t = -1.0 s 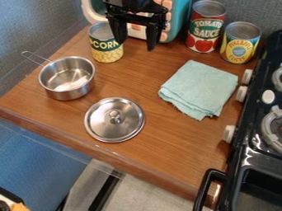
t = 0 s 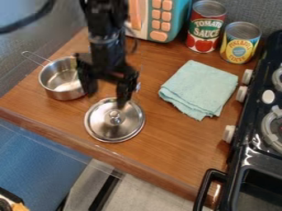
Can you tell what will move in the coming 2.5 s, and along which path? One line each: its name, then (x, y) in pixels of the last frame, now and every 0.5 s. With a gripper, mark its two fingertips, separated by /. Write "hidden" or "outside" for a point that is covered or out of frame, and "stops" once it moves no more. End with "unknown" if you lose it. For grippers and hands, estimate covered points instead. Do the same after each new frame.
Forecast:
round steel pot lid: (115, 119) (115, 119) (116, 119) (137, 109) (171, 93) (199, 79)
black robot gripper: (91, 95)/(120, 108) (99, 107)/(119, 116) (107, 119)/(118, 123) (131, 113)/(139, 116) (166, 96)/(174, 99) (194, 83)/(203, 85)

